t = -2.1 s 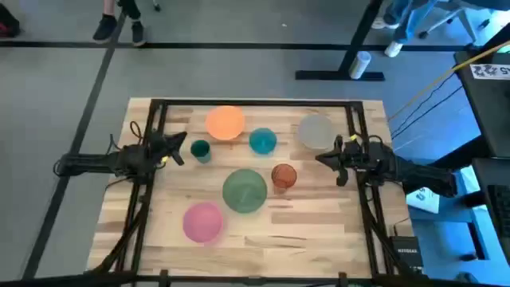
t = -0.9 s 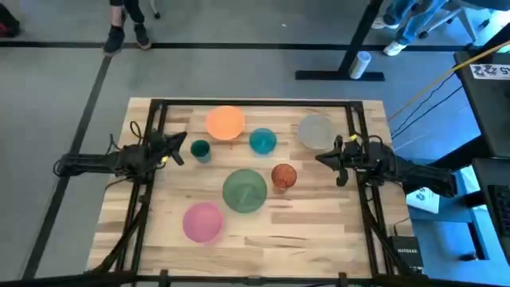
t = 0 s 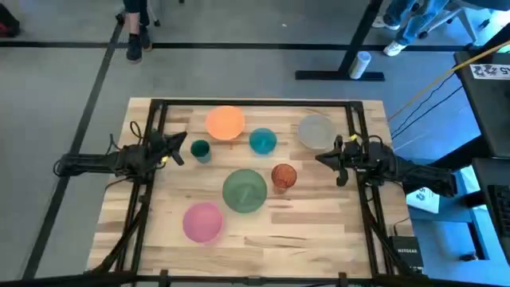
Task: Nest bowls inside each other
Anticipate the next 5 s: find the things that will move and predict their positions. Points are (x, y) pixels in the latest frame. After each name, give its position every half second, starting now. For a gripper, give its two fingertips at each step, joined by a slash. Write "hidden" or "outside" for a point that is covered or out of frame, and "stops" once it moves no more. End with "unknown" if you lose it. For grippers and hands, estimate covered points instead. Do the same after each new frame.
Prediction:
right gripper: (316, 158)/(316, 157) (316, 158)/(316, 157) (316, 158)/(316, 157) (316, 158)/(316, 157) (316, 158)/(316, 157) (316, 158)/(316, 157) (316, 158)/(316, 157) (320, 145)/(320, 144) (324, 132)/(324, 131) (318, 124)/(322, 118) (306, 114)/(311, 106)

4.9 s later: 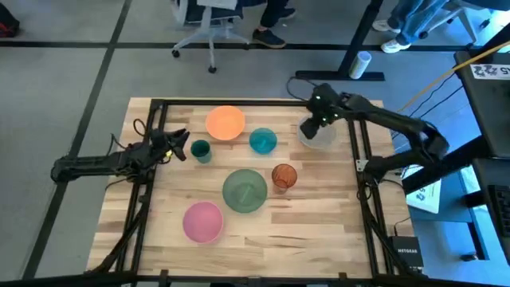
gray bowl: (316, 132) (316, 132) (318, 131) (320, 131) (320, 130) (317, 126) (291, 107) (273, 123) (259, 148) (244, 174) (246, 178)
left gripper: (190, 133)/(186, 129) (191, 133)/(186, 130) (192, 134)/(187, 131) (193, 136)/(188, 133) (193, 136)/(188, 133) (193, 136)/(188, 133) (193, 136)/(188, 133) (193, 137)/(189, 134) (194, 139)/(190, 135) stops
right gripper: (307, 112)/(312, 104) (302, 122)/(308, 113) (304, 127)/(308, 118) (306, 123)/(308, 119) (308, 123)/(309, 120) (306, 119)/(307, 116) (282, 101)/(283, 98) (265, 116)/(266, 113) (251, 140)/(251, 137) (237, 164)/(237, 161) (238, 168)/(238, 163)

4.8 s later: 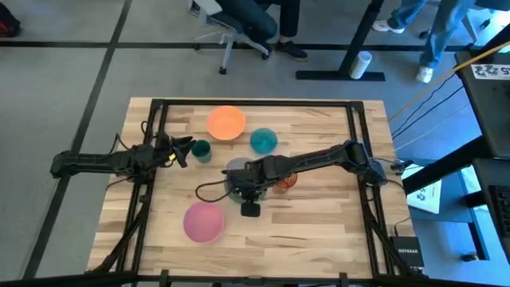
left gripper: (196, 141)/(192, 136) (197, 142)/(193, 138) (197, 144)/(194, 139) (201, 148)/(198, 143) (197, 141)/(195, 138) (206, 124)/(203, 121) (214, 120)/(211, 115) (218, 124)/(215, 116) (222, 134)/(221, 123) (226, 139)/(225, 131) (231, 136)/(231, 132)
right gripper: (237, 167)/(237, 164) (239, 169)/(239, 162) (240, 167)/(240, 158) (244, 139)/(245, 130) (270, 120)/(274, 113) (285, 127)/(287, 122) (291, 134)/(293, 132) (296, 140)/(297, 138) stops

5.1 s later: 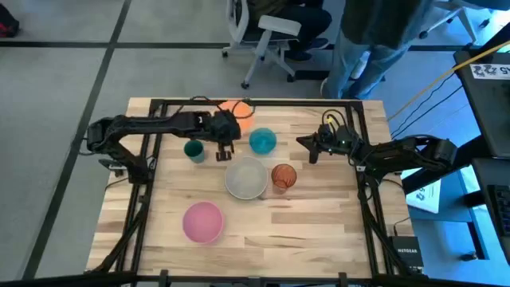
orange bowl: (234, 117) (241, 151) (243, 175) stops
pink bowl: (203, 222) (203, 222) (203, 222) (203, 222) (203, 222) (203, 222) (203, 222) (209, 222) (214, 222) (224, 207) (233, 191)
left gripper: (232, 135)/(232, 132) (236, 167)/(237, 164) (236, 192)/(237, 189) (235, 193)/(237, 188) (227, 196)/(234, 187) (201, 213)/(210, 204) (190, 215)/(200, 211) (198, 211)/(204, 208) (206, 206)/(208, 206) (215, 192)/(218, 189) (224, 177)/(227, 173)
right gripper: (296, 140)/(297, 138) (297, 139)/(298, 137) (295, 145)/(296, 143) (292, 153)/(292, 151) (297, 153)/(298, 151) (297, 155)/(298, 153) stops

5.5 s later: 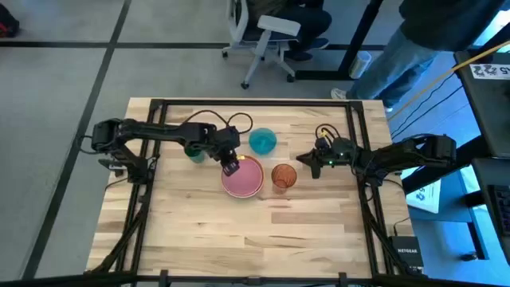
small teal bowl: (263, 141) (263, 141) (263, 141) (263, 141) (263, 141) (263, 141) (263, 139) (255, 139) (242, 150) (243, 171) (243, 175)
left gripper: (233, 163)/(237, 157) (227, 152)/(227, 145) (220, 145)/(218, 139) (212, 159)/(210, 154) (212, 165)/(211, 159) (213, 170)/(212, 164) (213, 171)/(212, 165) (212, 171)/(211, 165) (211, 172)/(210, 167) stops
right gripper: (296, 159)/(297, 157) (296, 138)/(298, 135) (292, 119)/(296, 116) (276, 109)/(280, 104) (271, 120)/(275, 113) (266, 131)/(269, 122) (265, 130)/(267, 124) (258, 129)/(258, 125) (244, 138)/(245, 135) (243, 159)/(243, 156) (243, 163)/(243, 160)

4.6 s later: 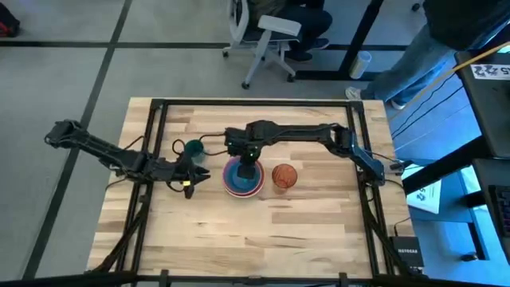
left gripper: (210, 176)/(210, 171) (210, 176)/(210, 170) (210, 175)/(210, 170) (210, 175)/(210, 170) (209, 174)/(209, 169) (208, 170)/(207, 165) (209, 163)/(207, 158) (206, 157)/(204, 150) (200, 154)/(198, 144) (199, 156)/(198, 144) (198, 158)/(198, 146)
right gripper: (243, 163)/(243, 160) (243, 163)/(243, 160) (243, 165)/(243, 159) (243, 163)/(243, 155) (247, 149)/(248, 140) (265, 136)/(267, 129) (291, 145)/(292, 141) (306, 151)/(307, 149) stops

